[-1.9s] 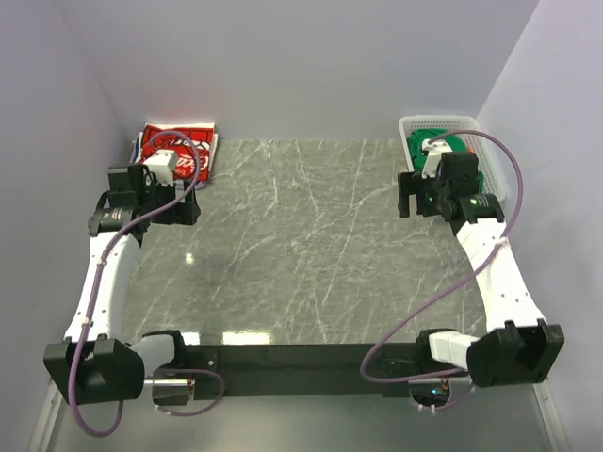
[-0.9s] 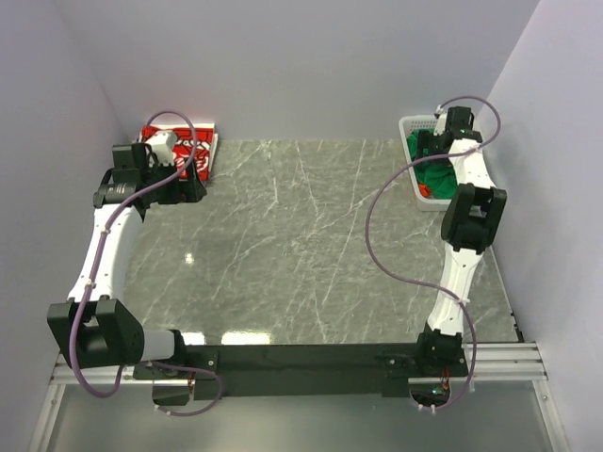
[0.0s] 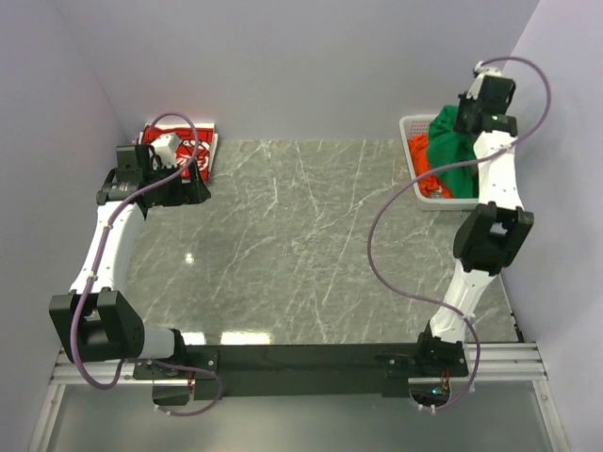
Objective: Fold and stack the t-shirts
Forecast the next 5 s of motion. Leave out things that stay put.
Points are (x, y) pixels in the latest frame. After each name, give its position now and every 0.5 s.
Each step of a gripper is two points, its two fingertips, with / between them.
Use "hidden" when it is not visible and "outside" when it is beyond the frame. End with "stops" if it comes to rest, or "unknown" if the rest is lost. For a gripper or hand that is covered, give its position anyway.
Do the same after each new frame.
green t-shirt: (453, 152) (449, 123) (343, 199) (319, 254) (307, 252) (296, 250) (285, 247) (285, 247) (285, 247) (287, 247) (291, 244)
robot's left gripper: (181, 196)/(210, 194) (182, 193)/(211, 191) (176, 176)/(203, 176) (210, 200)/(231, 207) (268, 241)/(281, 251) (249, 237)/(249, 237) (200, 229)/(203, 230) (225, 205)/(237, 211) (280, 209)/(290, 218) (288, 221)/(288, 221) (236, 186)/(236, 186)
robot's right gripper: (458, 124)/(458, 124) (462, 88)/(462, 88) (321, 167)/(341, 148) (335, 246)/(351, 235) (355, 266)/(366, 263) (357, 274)/(363, 273) (349, 271)/(356, 268) (349, 228)/(363, 223) (352, 245)/(361, 242) (364, 244)/(364, 244) (379, 238)/(379, 238)

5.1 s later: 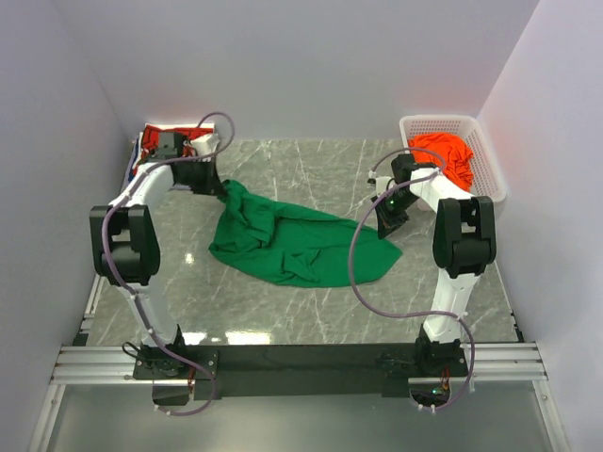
green t-shirt: (292, 242) (294, 239) (292, 232) stops
robot's left gripper: (226, 193)/(226, 193) (203, 201)/(203, 201) (198, 180)/(207, 179) (246, 194)/(253, 205) (268, 220)/(267, 236) (267, 221)/(264, 234) (266, 220)/(266, 220) (258, 189)/(258, 189) (262, 198)/(265, 205) (255, 204)/(258, 216) (248, 193)/(249, 206)
robot's right gripper: (380, 237)/(380, 237) (387, 225)/(387, 225) (373, 215)/(384, 212) (388, 221)/(400, 218) (391, 226)/(391, 226) stops

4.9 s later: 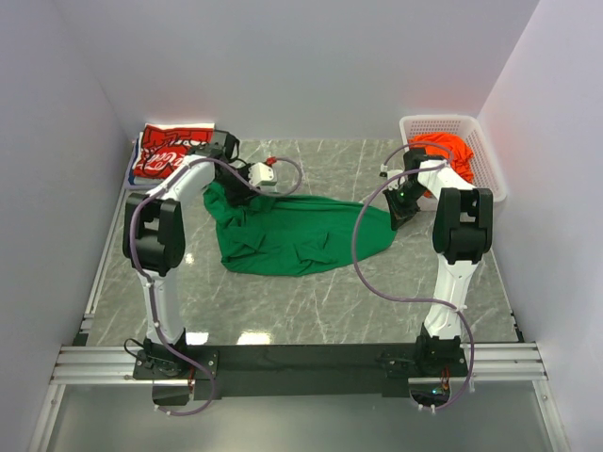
green t-shirt: (291, 230) (291, 230) (291, 230) (291, 230) (284, 228) (272, 230) (269, 230) (269, 232) (269, 233) (276, 245) (276, 245)
robot's left gripper: (248, 194)/(250, 205) (247, 195)/(247, 210) (248, 206)/(245, 221) (250, 196)/(250, 196) (212, 126)/(212, 126) (204, 142)/(204, 142) (205, 177)/(205, 177) (206, 183)/(206, 183) (202, 183)/(202, 183) (203, 198)/(203, 198) (205, 200)/(205, 200)
robot's right gripper: (393, 229)/(393, 229) (393, 229)/(393, 229) (393, 230)/(393, 230) (393, 230)/(393, 230) (408, 189)/(408, 189) (389, 195)/(401, 191) (325, 179)/(343, 173) (316, 182)/(335, 181) (321, 197)/(327, 196) (349, 241)/(352, 240) (345, 226)/(359, 223)

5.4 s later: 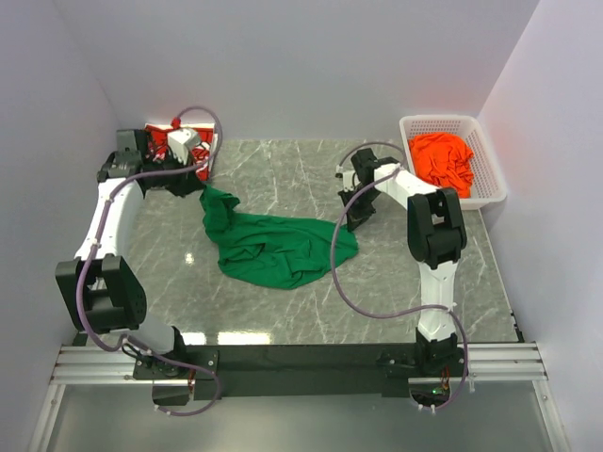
green t-shirt: (275, 245) (308, 185) (399, 176) (393, 195) (391, 199) (367, 212) (302, 238) (297, 251) (293, 259) (292, 256) (287, 198)
robot's left gripper: (204, 186)/(204, 186) (175, 90)/(175, 90) (189, 105)/(197, 109) (304, 176)/(316, 182) (352, 200)/(363, 204) (298, 205)/(298, 205) (220, 286)/(223, 289) (215, 221)/(229, 229) (240, 226)/(253, 234) (250, 231)/(250, 231) (205, 131)/(205, 131)
robot's right gripper: (350, 229)/(350, 229) (424, 113)/(424, 113) (443, 115)/(443, 115) (450, 172)/(450, 172) (445, 202)/(445, 202) (435, 217)/(435, 217) (408, 238)/(408, 238) (407, 247)/(407, 247) (407, 247)/(407, 247) (407, 247)/(407, 247) (420, 188)/(420, 188)

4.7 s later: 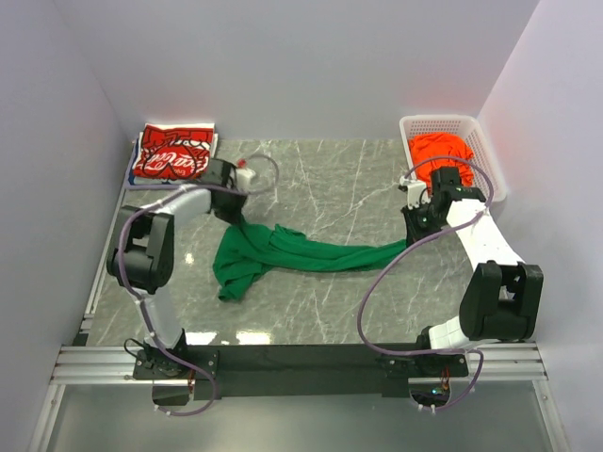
green t-shirt: (292, 255) (290, 184) (300, 152) (279, 142) (303, 218) (285, 169) (277, 184) (297, 202) (296, 126) (293, 91) (297, 136)
robot's left gripper: (239, 222)/(239, 222) (186, 89)/(186, 89) (186, 72)/(186, 72) (75, 25)/(75, 25) (183, 78)/(183, 78) (134, 72)/(134, 72) (85, 90)/(85, 90) (139, 81)/(139, 81) (180, 39)/(180, 39) (168, 6)/(168, 6) (200, 125)/(200, 125)
robot's right gripper: (408, 245)/(408, 245) (437, 143)/(437, 143) (440, 103)/(440, 103) (512, 70)/(512, 70) (450, 92)/(450, 92) (462, 93)/(462, 93) (520, 126)/(520, 126) (464, 109)/(464, 109) (435, 60)/(435, 60) (433, 32)/(433, 32) (395, 118)/(395, 118)

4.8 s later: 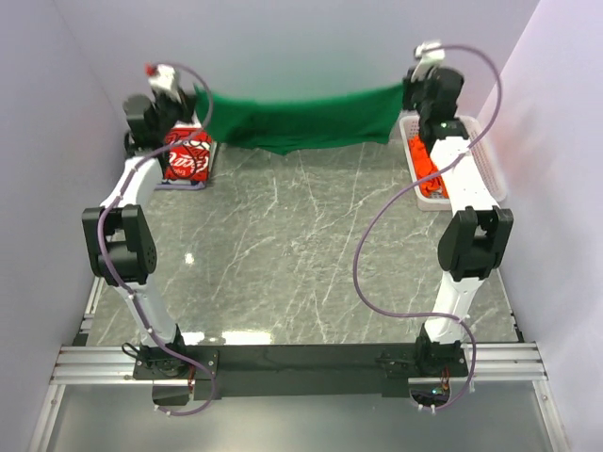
green t-shirt: (298, 121) (296, 154) (296, 194) (294, 221) (294, 221) (294, 222) (293, 223) (293, 224) (294, 227) (298, 241) (298, 243)
robot's left gripper: (198, 94)/(198, 94) (194, 130)/(194, 130) (203, 253)/(203, 253) (194, 289)/(196, 306) (225, 262)/(230, 274) (241, 266)/(247, 275) (260, 296)/(261, 301) (224, 241)/(229, 251) (212, 263)/(216, 270) (214, 272)/(217, 281) (220, 225)/(225, 230)
robot's right gripper: (405, 87)/(405, 87) (400, 130)/(400, 130) (403, 216)/(403, 216) (407, 267)/(417, 248) (392, 246)/(398, 242) (390, 246)/(395, 243) (391, 245)/(396, 243) (383, 243)/(387, 241) (389, 251)/(393, 249) (395, 259)/(398, 256) (381, 235)/(384, 233)

